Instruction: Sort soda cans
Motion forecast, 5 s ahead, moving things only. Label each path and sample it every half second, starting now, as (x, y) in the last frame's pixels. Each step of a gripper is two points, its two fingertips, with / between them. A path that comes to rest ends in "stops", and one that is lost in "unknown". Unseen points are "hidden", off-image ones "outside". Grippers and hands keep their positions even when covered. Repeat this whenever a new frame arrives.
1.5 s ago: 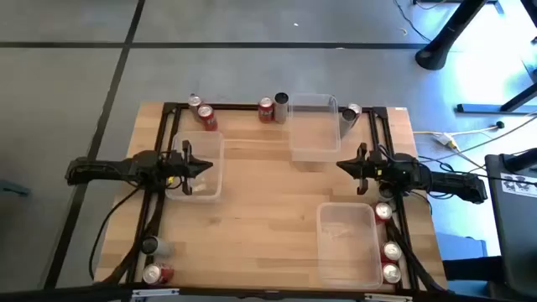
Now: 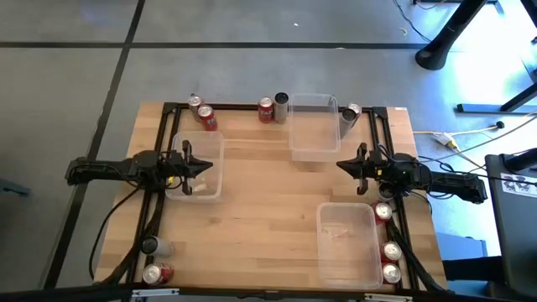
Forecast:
robot's left gripper: (213, 166)/(213, 166) (213, 166)/(213, 166) (213, 165)/(213, 165) (208, 152)/(208, 152) (196, 121)/(196, 121) (193, 83)/(193, 83) (196, 62)/(207, 69) (198, 84)/(210, 93) (198, 96)/(211, 103) (199, 105)/(212, 111) (198, 105)/(210, 111)
robot's right gripper: (336, 164)/(336, 164) (336, 164)/(336, 164) (336, 162)/(336, 162) (338, 157)/(338, 157) (344, 142)/(345, 142) stops

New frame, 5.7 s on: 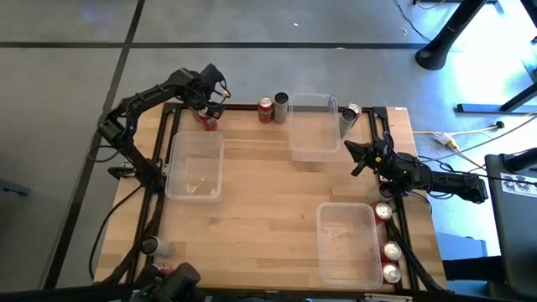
red soda can: (208, 118) (208, 118) (208, 118) (209, 119) (210, 119) (210, 118) (210, 118) (207, 124) (205, 138) (205, 152) (208, 158)
robot's left gripper: (198, 106)/(209, 112) (197, 102)/(212, 110) (195, 112)/(213, 119) (199, 112)/(217, 118) (203, 112)/(219, 119) (204, 114)/(216, 120) (208, 100)/(220, 109) (198, 107)/(211, 117) (191, 127)/(203, 138) (199, 144)/(210, 156) (202, 151)/(213, 162)

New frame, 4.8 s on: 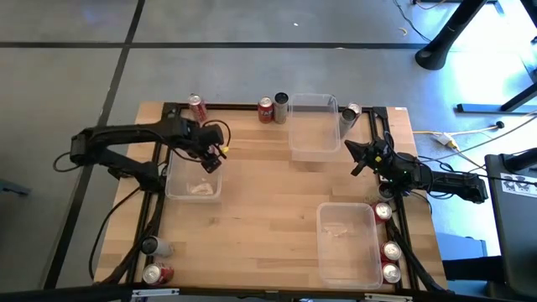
robot's left gripper: (202, 148)/(212, 160) (202, 154)/(212, 164) (202, 153)/(213, 165) (200, 151)/(213, 166) (209, 135)/(219, 154) (235, 106)/(246, 125) (249, 92)/(261, 110) (252, 69)/(264, 85) (257, 85)/(268, 101) (260, 90)/(268, 104) (262, 95)/(270, 109)

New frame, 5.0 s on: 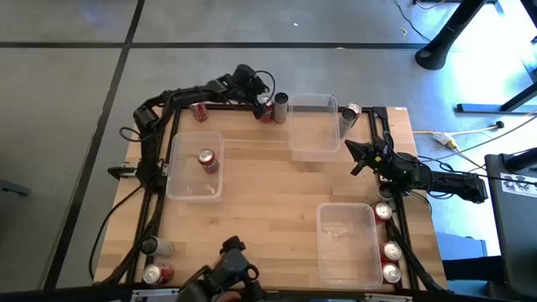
red soda can: (266, 110) (265, 109) (264, 109) (257, 105) (239, 114) (214, 130) (196, 141) (190, 152) (189, 159) (194, 162) (195, 163)
robot's left gripper: (262, 95)/(270, 109) (262, 99)/(269, 111) (262, 98)/(269, 109) (257, 90)/(264, 103) (230, 103)/(240, 115) (206, 119)/(218, 130) (187, 130)/(200, 140) (182, 139)/(196, 147) (184, 147)/(197, 154) (188, 152)/(201, 159) (187, 153)/(202, 161)

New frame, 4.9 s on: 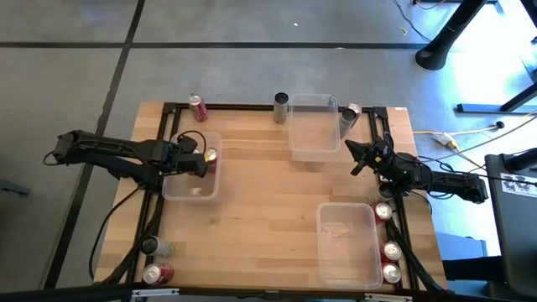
robot's left gripper: (187, 153)/(201, 161) (191, 152)/(205, 161) (197, 142)/(211, 154) (210, 139)/(222, 152) (222, 132)/(232, 148) (229, 130)/(237, 147) (231, 133)/(240, 151) stops
robot's right gripper: (345, 141)/(345, 141) (344, 143)/(344, 142) (348, 143)/(348, 143) (339, 148)/(339, 148) (352, 171)/(352, 171) (372, 198)/(372, 198) (389, 219)/(390, 219) (379, 211)/(395, 204) (375, 213)/(392, 207) stops

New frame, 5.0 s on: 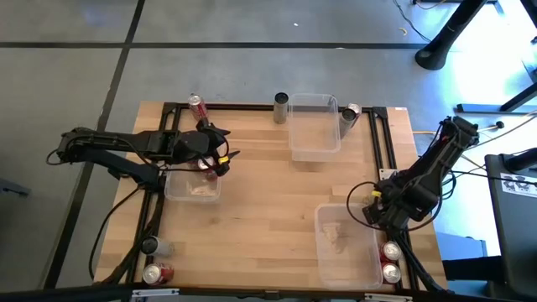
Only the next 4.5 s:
red soda can: hidden hidden hidden hidden (384, 219) (367, 197) (338, 172) (297, 182) (276, 191) (271, 194)
robot's left gripper: (231, 133)/(240, 151) (230, 134)/(239, 152) (230, 134)/(239, 152) (231, 134)/(239, 152) (231, 134)/(239, 152) (231, 134)/(239, 152) (231, 134)/(239, 152) (233, 142)/(241, 159) (235, 154)/(241, 172) (237, 156)/(242, 174)
robot's right gripper: (372, 215)/(389, 210) (371, 215)/(388, 209) (371, 214)/(386, 209) (378, 216)/(392, 209) (386, 215)/(399, 208) (377, 194)/(386, 189) (348, 172)/(356, 159) (299, 181)/(303, 165) (276, 194)/(278, 180) (270, 197)/(272, 180)

